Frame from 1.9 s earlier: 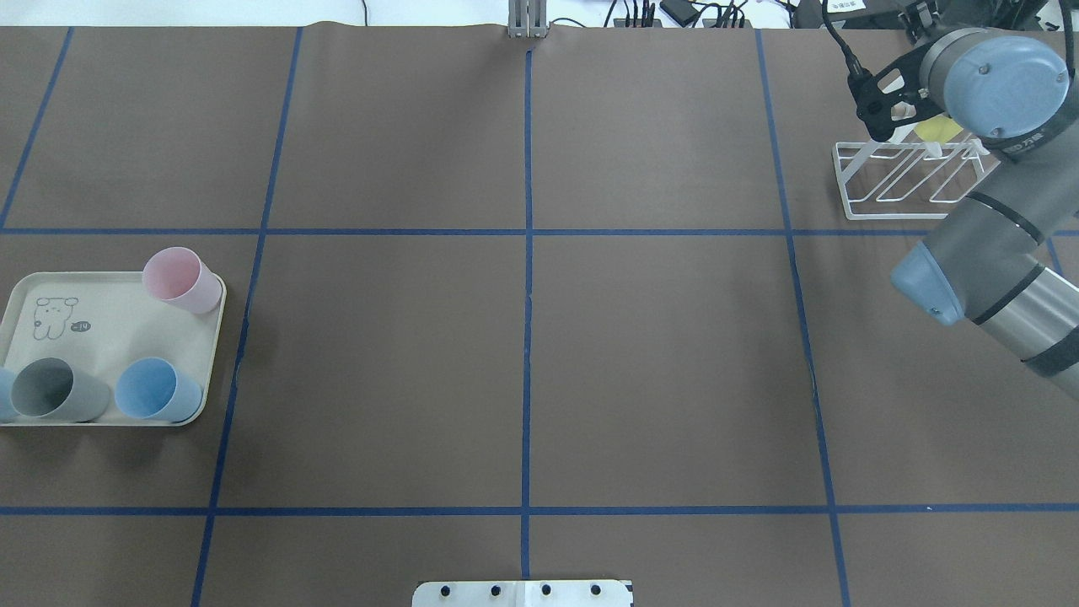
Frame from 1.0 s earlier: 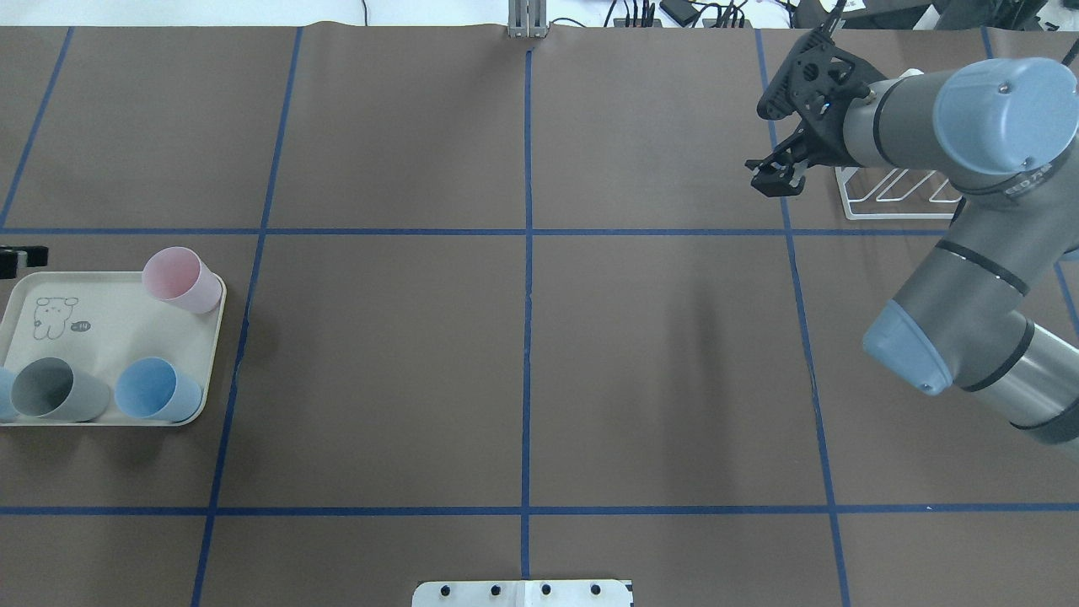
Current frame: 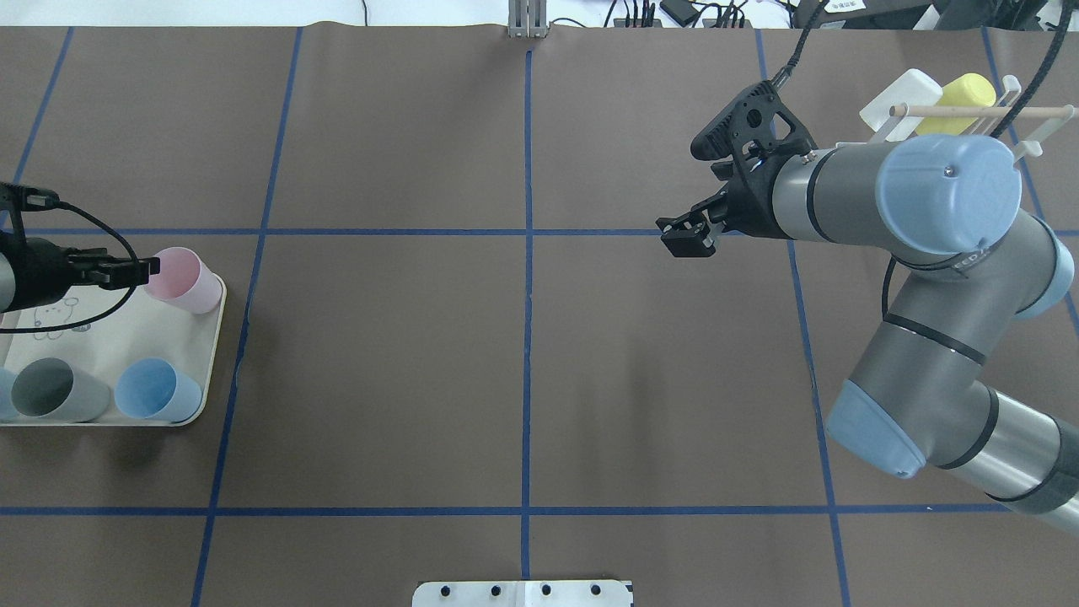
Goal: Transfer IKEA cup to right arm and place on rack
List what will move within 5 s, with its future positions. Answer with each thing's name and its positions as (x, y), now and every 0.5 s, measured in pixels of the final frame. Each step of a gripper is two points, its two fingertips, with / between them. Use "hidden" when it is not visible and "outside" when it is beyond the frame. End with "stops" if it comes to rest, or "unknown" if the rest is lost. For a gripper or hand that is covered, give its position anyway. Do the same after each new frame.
pink cup: (180, 280) (181, 280) (185, 281) (188, 281) (199, 267) (250, 242) (340, 214) (413, 249) (460, 297) (477, 306) (481, 306)
robot's left gripper: (108, 258)/(156, 267) (135, 264)/(159, 269) (151, 272)/(165, 275) (157, 274)/(158, 274) (163, 261)/(164, 262) (211, 231)/(212, 231) (332, 200)/(333, 200) (400, 252)/(401, 252) (433, 293)/(434, 293) (446, 296)/(447, 296) (451, 297)/(452, 297)
robot's right gripper: (663, 226)/(712, 175) (663, 227)/(711, 176) (663, 227)/(712, 176) (662, 229)/(710, 178) (638, 244)/(684, 192) (589, 287)/(626, 232) (530, 327)/(562, 267) (500, 344)/(532, 280) (489, 351)/(521, 284) (484, 356)/(516, 288) (480, 360)/(510, 292)

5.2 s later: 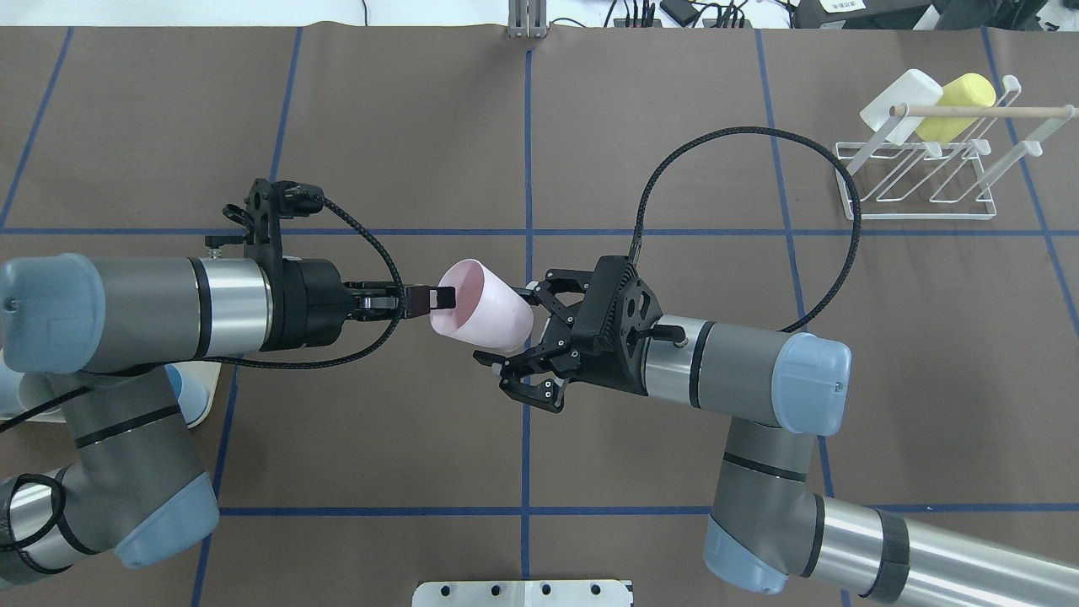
pink cup: (482, 307) (482, 307) (492, 293) (531, 233) (646, 142) (818, 76) (974, 46) (1052, 51) (1041, 80) (1020, 110) (1003, 136)
robot's left gripper: (451, 296)/(452, 297) (449, 295)/(459, 295) (390, 251)/(432, 254) (241, 210)/(299, 230) (15, 173)/(78, 217) outside outside outside stops
robot's right gripper: (479, 356)/(506, 295) (477, 350)/(500, 299) (485, 346)/(508, 295) (528, 277)/(554, 232) (639, 193)/(662, 141) (838, 99)/(846, 37) (1031, 49)/outside outside/(1074, 22) outside (1076, 138)/(1059, 88) (1066, 142)/(1049, 94)

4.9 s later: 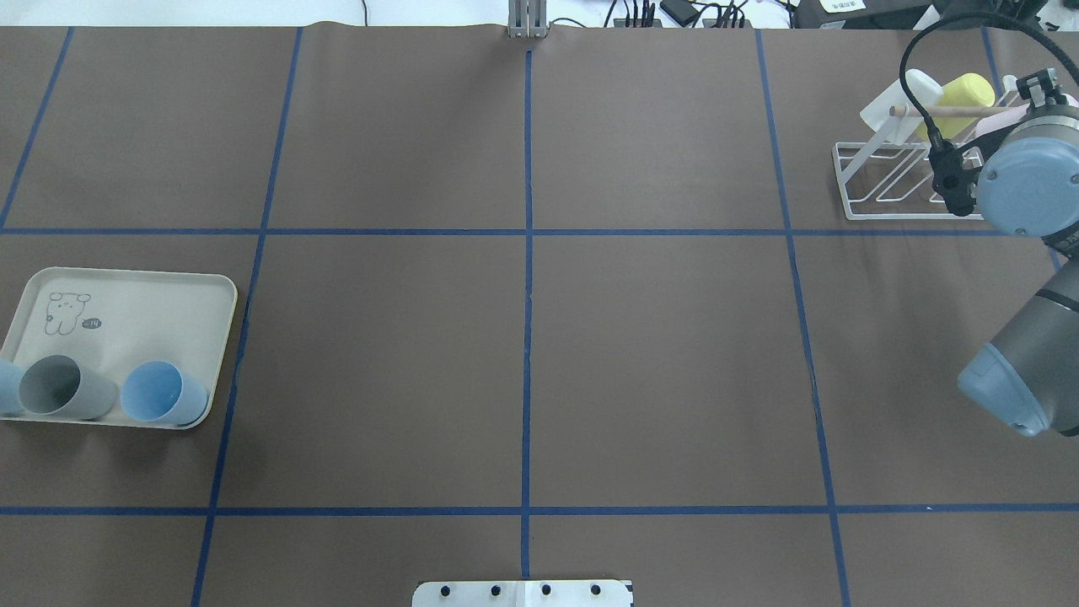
pink cup: (1003, 135) (1003, 138) (1002, 142) (1001, 145) (1001, 145) hidden hidden (968, 169) hidden hidden hidden
robot's right gripper: (1068, 142)/(1050, 94) (1053, 145)/(1036, 99) (1041, 153)/(1021, 108) (1037, 157)/(1015, 113) (1043, 154)/(1016, 109) (1030, 145)/(999, 91) (936, 150)/(922, 81) (831, 206)/(857, 133) (716, 241)/(761, 177) (681, 260)/(727, 199) (681, 260)/(728, 199)

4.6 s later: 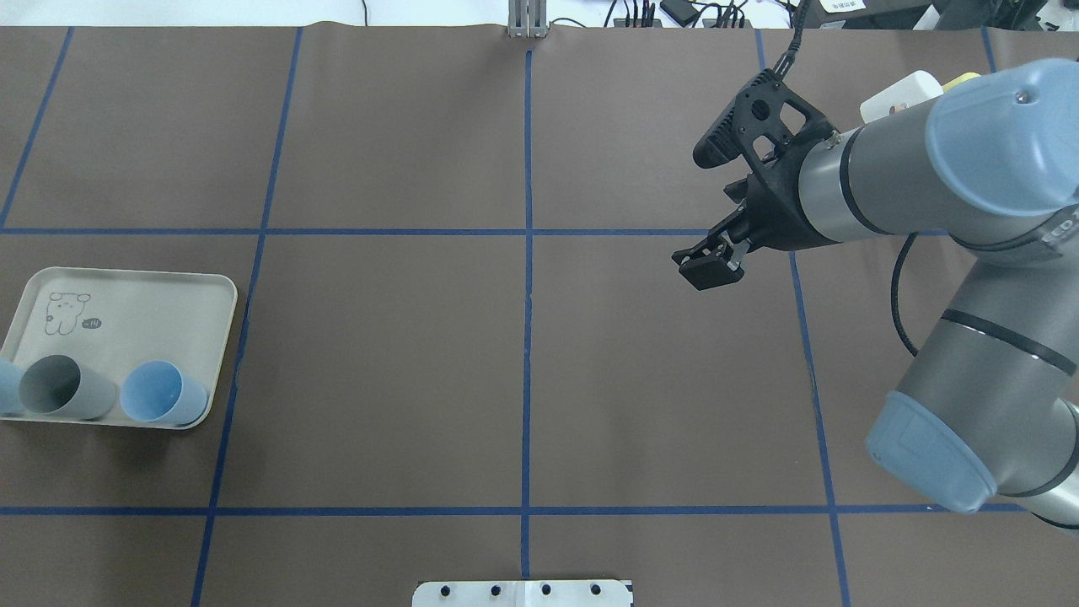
pale blue cup: (0, 384) (0, 384) (0, 384) (0, 384) (0, 384) (0, 380) (0, 330) (7, 250) (100, 205) (268, 191) (419, 219)
robot's left gripper: outside outside outside outside outside outside outside outside (16, 177)/(17, 177) (224, 188)/(225, 187) (390, 234)/(391, 233)
robot's right gripper: (681, 260)/(727, 199) (681, 260)/(728, 199) (682, 261)/(728, 200) (682, 261)/(728, 200) (681, 261)/(727, 200) (681, 261)/(727, 200) (666, 266)/(710, 204) (610, 278)/(646, 213) (574, 292)/(606, 223) (540, 322)/(564, 249) (517, 352)/(539, 274)

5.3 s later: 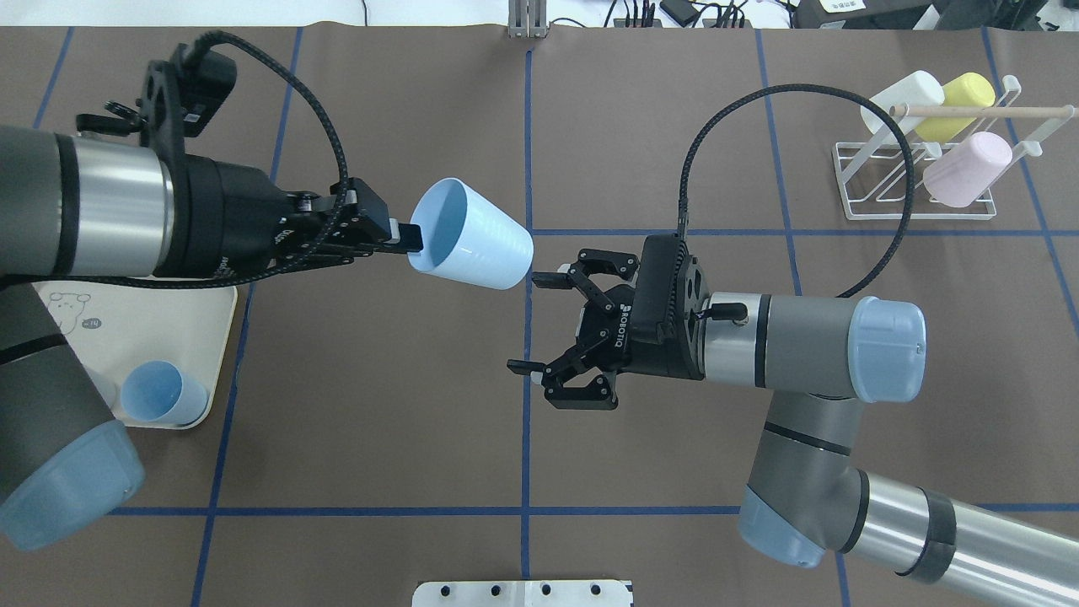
pale blue cup: (470, 234) (495, 261) (503, 283) (511, 305) (516, 318) (518, 321) (519, 311) (531, 299) (587, 241) (642, 179) (800, 103)
robot's left gripper: (431, 248)/(432, 247) (452, 285)/(453, 284) (458, 300)/(460, 299) (462, 309)/(463, 309) (468, 324)/(469, 323) (468, 324)/(470, 324) (469, 326)/(474, 324) (422, 306)/(473, 290) (285, 273)/(353, 271) (83, 241)/(155, 266) outside
robot's right gripper: (508, 368)/(530, 288) (504, 376)/(525, 295) (506, 377)/(527, 294) (507, 375)/(528, 293) (507, 371)/(528, 289) (506, 365)/(528, 285) (507, 353)/(525, 290) (521, 344)/(539, 287) (578, 278)/(602, 229) (660, 196)/(683, 145) (809, 129)/(823, 72)

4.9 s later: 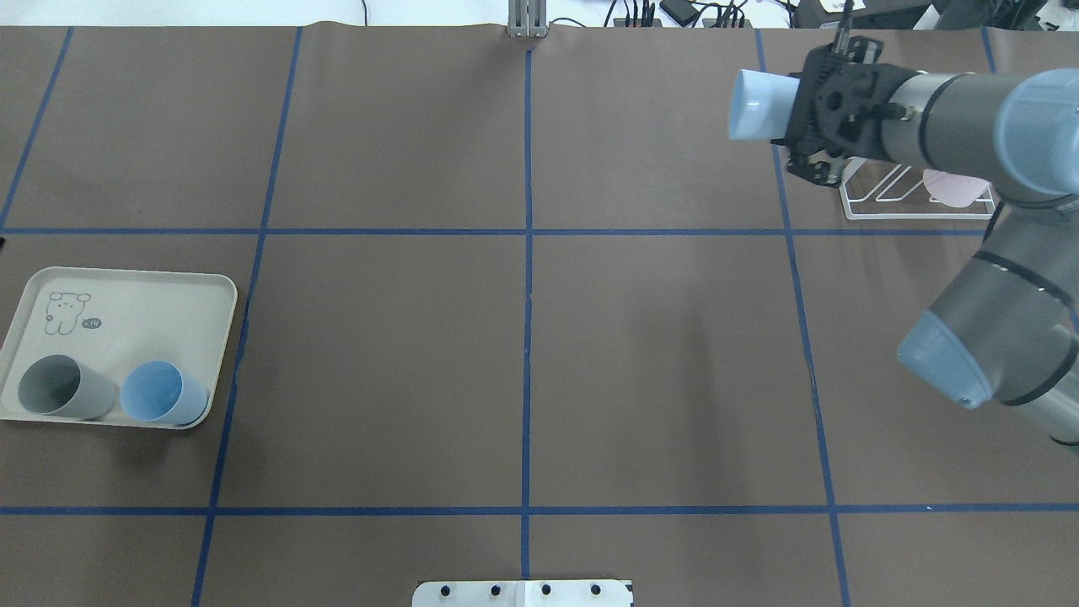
pale blue cup: (776, 108) (901, 84) (966, 83) (1000, 106) (995, 125) (977, 133) (968, 138) (966, 139) (960, 142) (943, 150) (921, 159)
robot's left gripper: outside/(2, 249) outside outside stops
robot's right gripper: (771, 141)/(787, 85) (968, 91)/(963, 36) (1048, 80)/(1027, 32) (1045, 110)/(1019, 67) (1027, 136)/(1000, 95) (1016, 137)/(987, 97) (1008, 137)/(979, 98) (1004, 137)/(975, 99) (998, 141)/(968, 104) (993, 144)/(961, 109) (995, 150)/(957, 107)

